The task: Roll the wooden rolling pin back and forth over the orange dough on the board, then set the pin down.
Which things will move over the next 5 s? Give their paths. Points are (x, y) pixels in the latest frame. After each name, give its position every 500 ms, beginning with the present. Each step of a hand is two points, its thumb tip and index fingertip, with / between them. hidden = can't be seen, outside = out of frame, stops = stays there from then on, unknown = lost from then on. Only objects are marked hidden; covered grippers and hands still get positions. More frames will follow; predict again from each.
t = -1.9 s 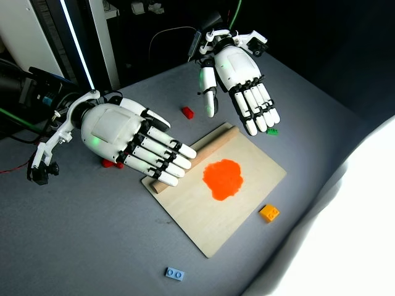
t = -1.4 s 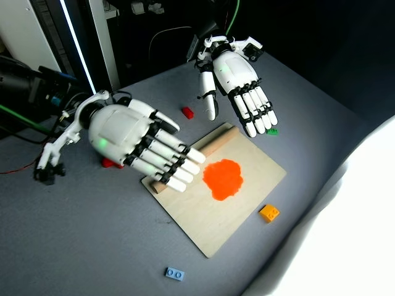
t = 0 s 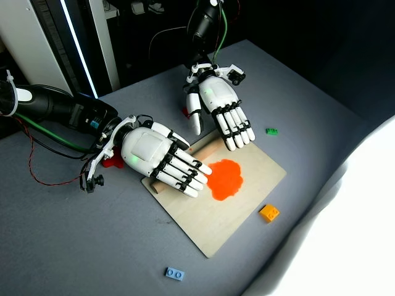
wooden rolling pin: (196, 160) (196, 160) (196, 160) (197, 160) (199, 162) (202, 165) (204, 168) (207, 170) (209, 172) (212, 175) (215, 177)
left robot hand: (189, 147)/(211, 172) (190, 147)/(212, 172) (191, 149)/(213, 175) (192, 153)/(214, 179) (194, 156)/(216, 182) (195, 158)/(218, 185) (198, 163)/(220, 191) (201, 167)/(223, 195) (203, 170)/(225, 198) (206, 173)/(228, 202) (209, 175)/(231, 205)
right robot hand: (198, 134)/(233, 150) (200, 139)/(234, 155) (201, 143)/(235, 158) (202, 146)/(237, 161) (204, 149)/(239, 163) (205, 152)/(241, 166) (207, 155)/(243, 170) (209, 158)/(246, 173) (211, 161)/(249, 176) (214, 164)/(253, 178) (216, 167)/(256, 181)

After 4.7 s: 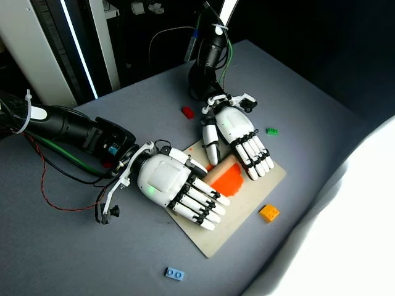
wooden rolling pin: (214, 176) (216, 178) (218, 180) (221, 183) (223, 186) (225, 189) (228, 192) (231, 195) (232, 197) stops
left robot hand: (207, 174)/(229, 203) (210, 176)/(233, 207) (211, 178)/(235, 209) (213, 181)/(237, 213) (215, 184)/(239, 217) (216, 188)/(239, 222) (218, 192)/(241, 226) (220, 196)/(243, 231) (221, 198)/(244, 234) (223, 200)/(243, 236) (223, 201)/(242, 237)
right robot hand: (215, 165)/(255, 179) (217, 168)/(256, 183) (219, 169)/(258, 185) (223, 172)/(262, 187) (225, 175)/(265, 189) (227, 177)/(266, 193) (229, 180)/(269, 196) (233, 183)/(273, 199) (235, 184)/(274, 202) (238, 186)/(276, 204) (238, 187)/(275, 205)

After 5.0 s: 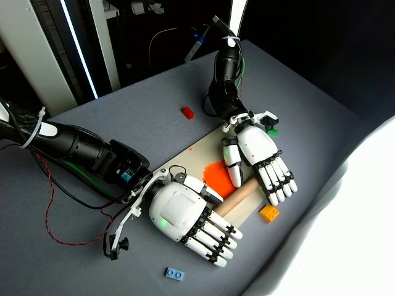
wooden rolling pin: (234, 199) (233, 199) (232, 199) (228, 198) (223, 197) (220, 195) (218, 193) (216, 191) (213, 188) (211, 185) (210, 182)
left robot hand: (223, 201)/(242, 237) (222, 201)/(241, 237) (220, 200)/(239, 236) (215, 191)/(235, 226) (211, 185)/(230, 218) (207, 179)/(226, 212) (205, 175)/(224, 207) (202, 171)/(221, 202) (200, 168)/(218, 198) (197, 164)/(215, 194) (195, 162)/(213, 191)
right robot hand: (238, 187)/(275, 205) (237, 187)/(274, 205) (236, 185)/(272, 204) (235, 184)/(272, 203) (233, 181)/(267, 201) (230, 178)/(265, 197) (228, 174)/(263, 194) (226, 170)/(260, 190) (223, 166)/(257, 187) (221, 162)/(254, 183) (221, 157)/(253, 178)

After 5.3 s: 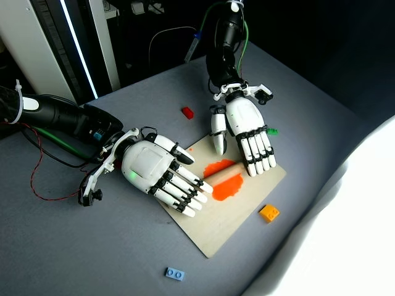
wooden rolling pin: (210, 181) (207, 176) (205, 173) (200, 168) (194, 163) (193, 163) (194, 164) (195, 164) (197, 164) (201, 165) (201, 162)
left robot hand: (194, 162)/(212, 191) (190, 157)/(208, 187) (188, 155)/(206, 184) (187, 155)/(205, 183) (186, 157)/(204, 184) (185, 158)/(203, 185) (184, 160)/(202, 187) (185, 161)/(203, 189) (188, 163)/(204, 191) (192, 163)/(207, 194) (195, 163)/(211, 194)
right robot hand: (221, 154)/(253, 176) (218, 147)/(250, 168) (216, 144)/(247, 165) (210, 140)/(240, 162) (205, 137)/(232, 160) (205, 138)/(232, 162) (205, 142)/(232, 166) (207, 144)/(235, 168) (210, 146)/(240, 170) (218, 146)/(250, 170) (218, 144)/(250, 172)

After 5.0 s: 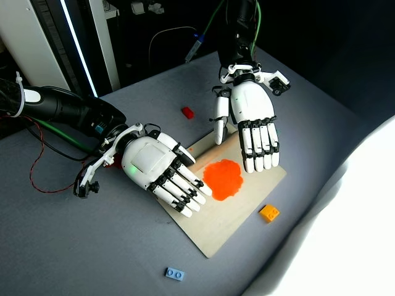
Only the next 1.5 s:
left robot hand: (195, 163)/(211, 194) (197, 164)/(214, 196) (189, 166)/(201, 198) (181, 168)/(188, 201)
right robot hand: (218, 144)/(250, 172) (218, 134)/(249, 166) (212, 127)/(238, 158) (205, 120)/(226, 150)

